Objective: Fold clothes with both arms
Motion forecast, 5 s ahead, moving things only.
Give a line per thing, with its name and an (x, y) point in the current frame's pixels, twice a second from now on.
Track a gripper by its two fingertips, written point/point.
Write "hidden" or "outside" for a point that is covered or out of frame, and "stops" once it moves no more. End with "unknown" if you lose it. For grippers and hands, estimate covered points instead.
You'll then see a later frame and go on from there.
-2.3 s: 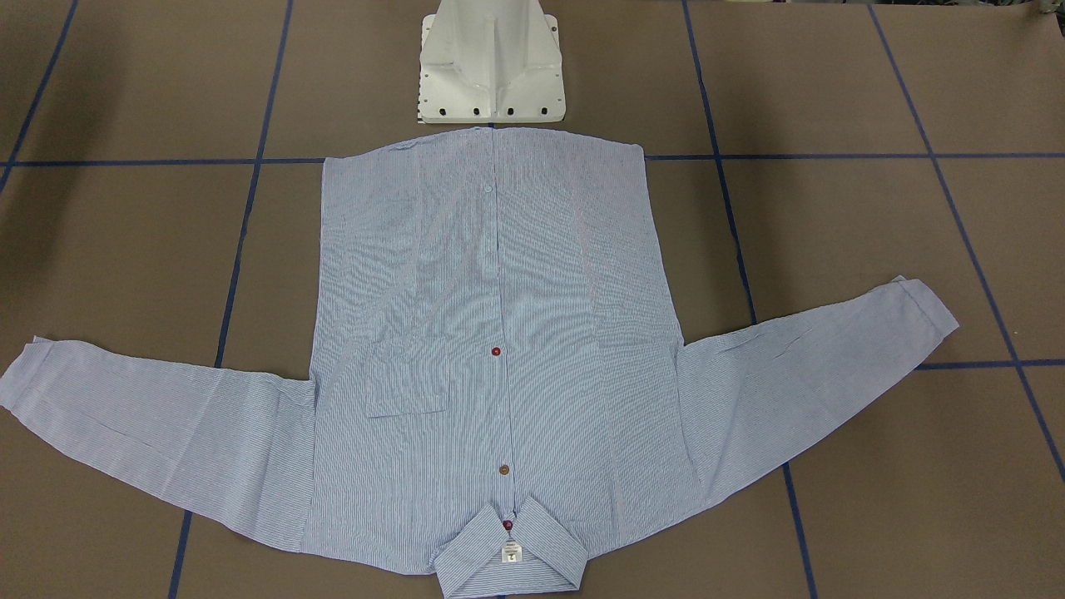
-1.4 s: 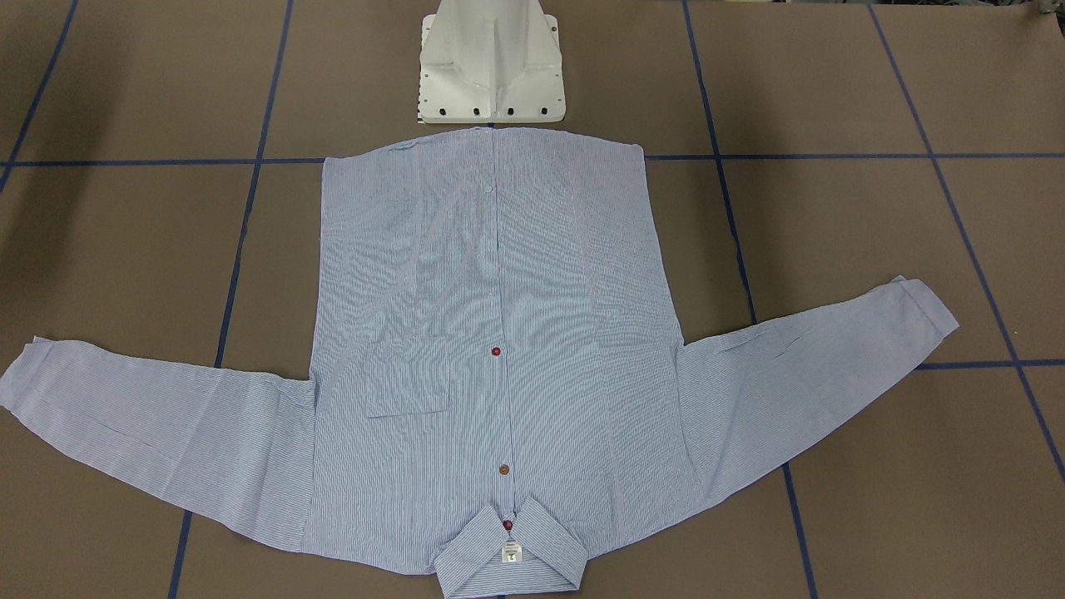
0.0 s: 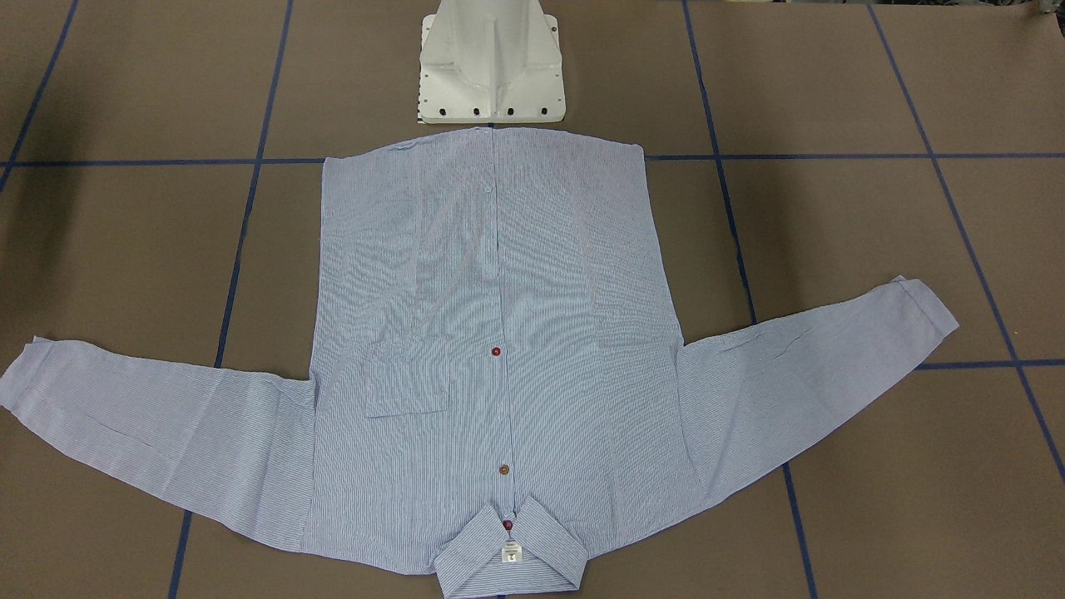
light blue striped shirt: (489, 376) (489, 376) (489, 376) (489, 376) (489, 376) (490, 376) (491, 376) (497, 376) (508, 375) (517, 374) (524, 374)
robot's right gripper: outside outside (19, 337)/outside (36, 352)/outside (45, 354)/(6, 350) (51, 355)/(21, 351) (50, 357)/(48, 357) (70, 363)/(68, 363) (240, 390)/(238, 391) (409, 392)/(407, 393) (496, 376)/(494, 376)

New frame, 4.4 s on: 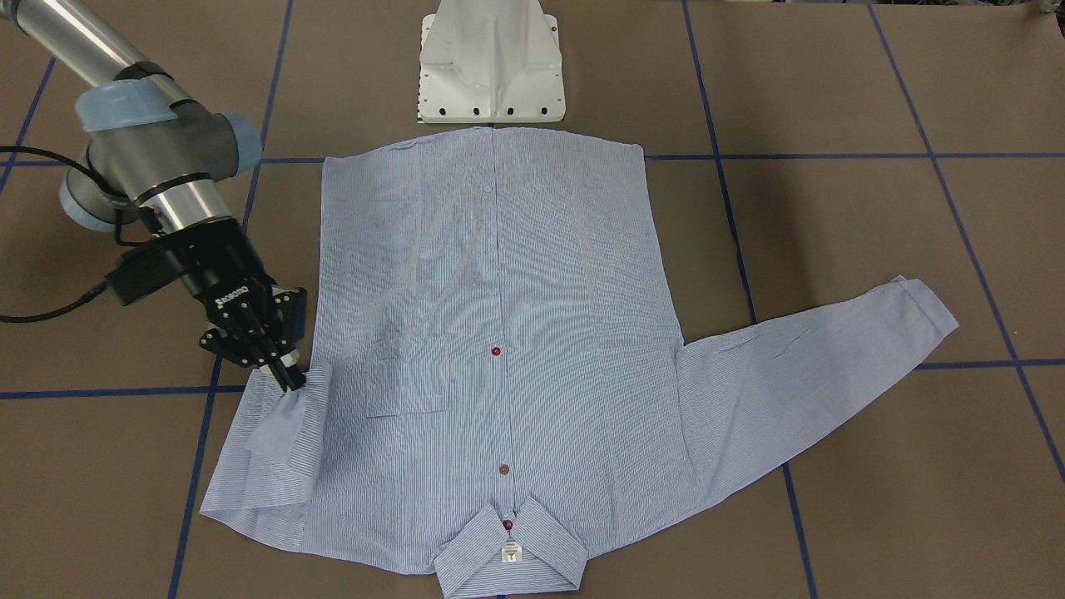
light blue striped shirt: (516, 374) (523, 374) (530, 373) (536, 373) stops
robot's left gripper: outside outside outside outside outside outside outside outside outside/(1017, 271) (1050, 308)/(992, 290) (983, 308)/(941, 296)
robot's right gripper: (381, 393)/(379, 394) (488, 377)/(486, 378) (535, 371)/(533, 372) (564, 371)/(562, 372) (575, 361)/(573, 361) (615, 342)/(595, 342) (656, 322)/(593, 318) (560, 385)/(487, 377) (391, 400)/(309, 399) (160, 344)/(66, 357) (66, 313)/outside

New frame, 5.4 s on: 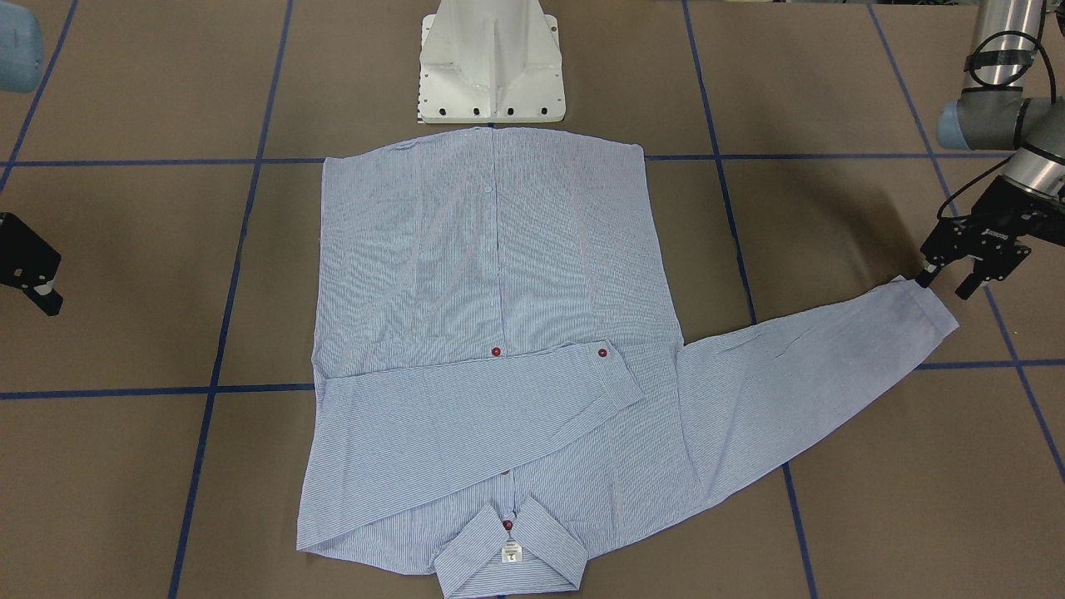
light blue striped shirt: (539, 371) (539, 371) (539, 371) (537, 371) (529, 371) (521, 371) (513, 371) (506, 369) (499, 367) stops
robot's left gripper: (960, 298)/(921, 286) (941, 294)/(907, 284) (931, 293)/(906, 286) (913, 290)/(913, 290) (876, 299)/(875, 298) (773, 339)/(773, 339) (569, 317)/(568, 317) (471, 300)/(471, 299) (431, 294)/(430, 294) (413, 290)/(386, 270) (458, 281)/(406, 246)
robot's right gripper: (55, 310)/outside (53, 309)/outside (52, 309)/outside (52, 308)/outside (52, 308)/outside (52, 307)/outside (52, 307)/outside (52, 307)/outside (52, 307)/outside (55, 307)/outside (131, 297)/(45, 308)

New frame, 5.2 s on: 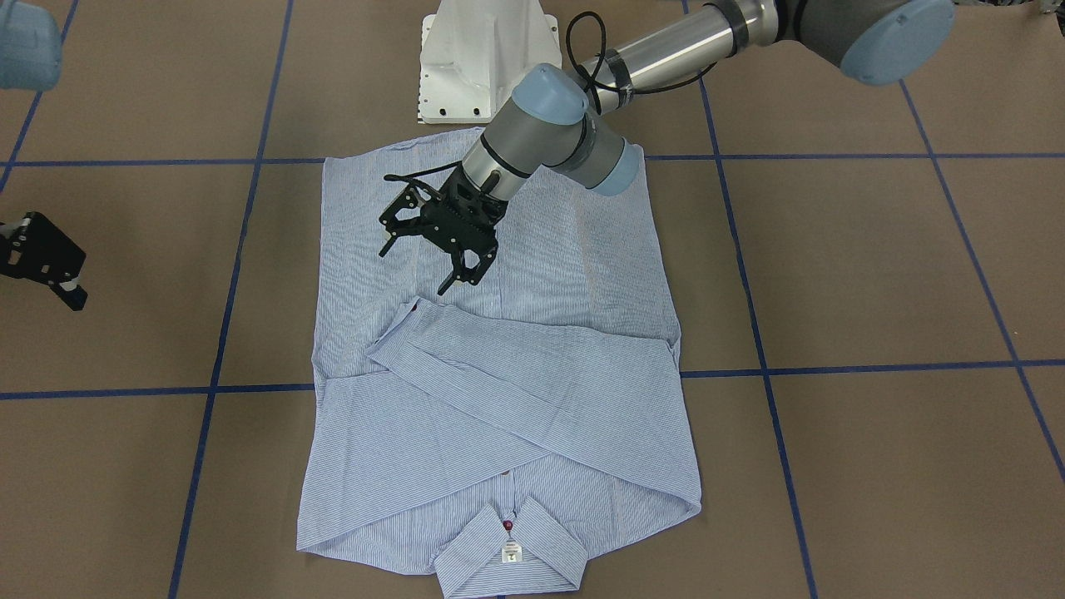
robot's left gripper: (493, 260)/(441, 224) (595, 212)/(544, 180) (649, 191)/(600, 170) (652, 180)/(604, 167) (652, 168)/(606, 160) (648, 162)/(610, 157) (635, 159)/(619, 157) (632, 156)/(630, 156) stops
robot's right gripper: (201, 266)/(124, 272) (283, 189)/(217, 190) (308, 160)/(248, 160) (312, 158)/(251, 157) (313, 157)/(252, 157) (314, 158)/(254, 157) (315, 158)/(255, 157) (316, 158)/(255, 158) (316, 156)/(259, 157) (318, 157)/(267, 157) (321, 160)/(295, 159)

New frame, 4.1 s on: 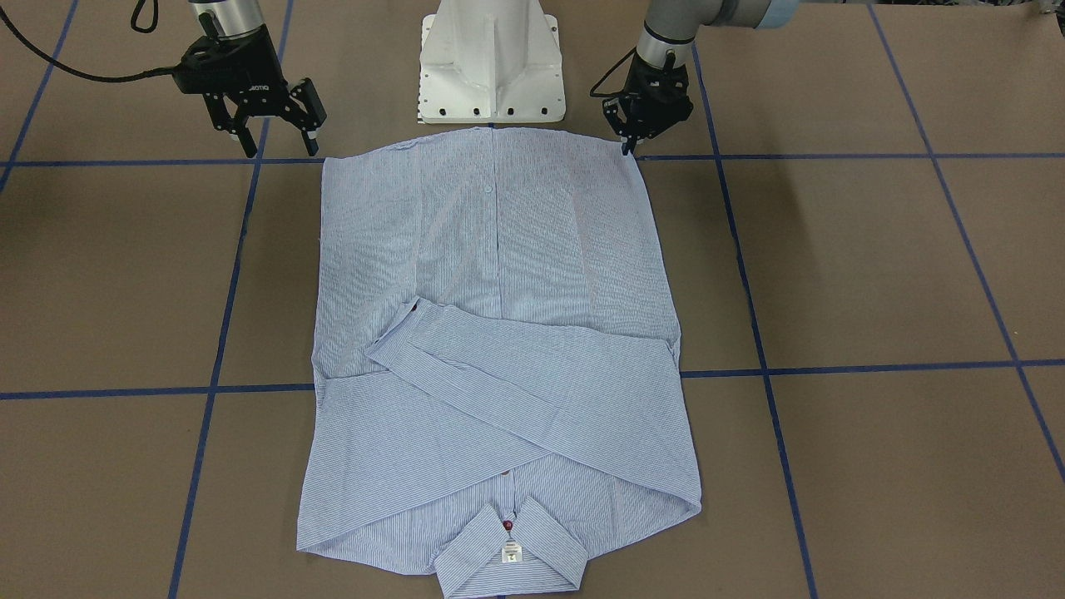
light blue striped shirt: (498, 366) (498, 366) (498, 366) (498, 366) (498, 366) (498, 366) (498, 366) (494, 354) (489, 335) (486, 305) (485, 272)
robot's left gripper: (627, 155)/(626, 155) (624, 155)/(623, 155) (625, 158)/(624, 158) (625, 159)/(624, 159) (625, 159)/(624, 159) (623, 158)/(622, 158) (608, 127)/(608, 127) (617, 22)/(616, 21) (621, 88)/(620, 87) (651, 161)/(649, 161) (672, 260)/(670, 260)
robot's right gripper: (314, 156)/(257, 157) (320, 156)/(279, 156) (324, 162)/(298, 161) (341, 171)/(317, 170) (336, 172)/(321, 172) (330, 165)/(330, 165) (326, 134)/(325, 134) (296, 43)/(295, 43) (302, 63)/(301, 63) (293, 142)/(292, 141) (279, 254)/(278, 254)

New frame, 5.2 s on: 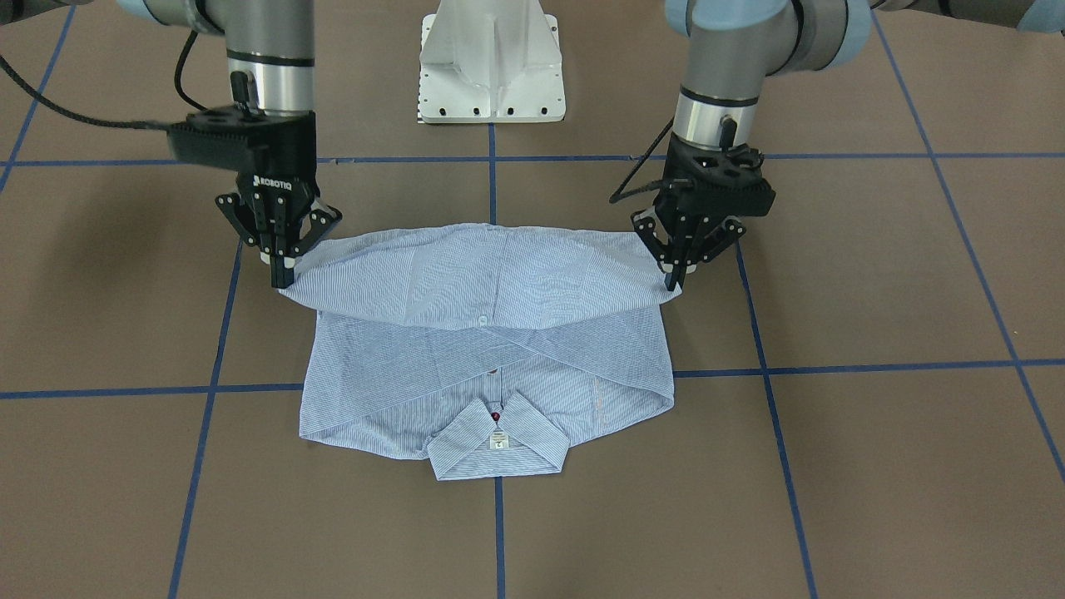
light blue striped shirt: (484, 256) (486, 285) (488, 314) (489, 343) (490, 348) stops
robot's left gripper: (671, 307)/(669, 307) (665, 367)/(664, 367) (683, 382)/(681, 382) (673, 394)/(671, 394) (672, 396)/(671, 395) (682, 400)/(675, 397) (704, 386)/(654, 364) (708, 311)/(652, 286) (680, 274)/(632, 253) (661, 263)/(628, 249) (667, 261)/(636, 249)
robot's right gripper: (288, 310)/(287, 309) (289, 380)/(288, 380) (276, 409)/(276, 409) (292, 426)/(291, 426) (296, 427)/(285, 425) (283, 428)/(277, 427) (296, 413)/(235, 410) (285, 389)/(209, 387) stops

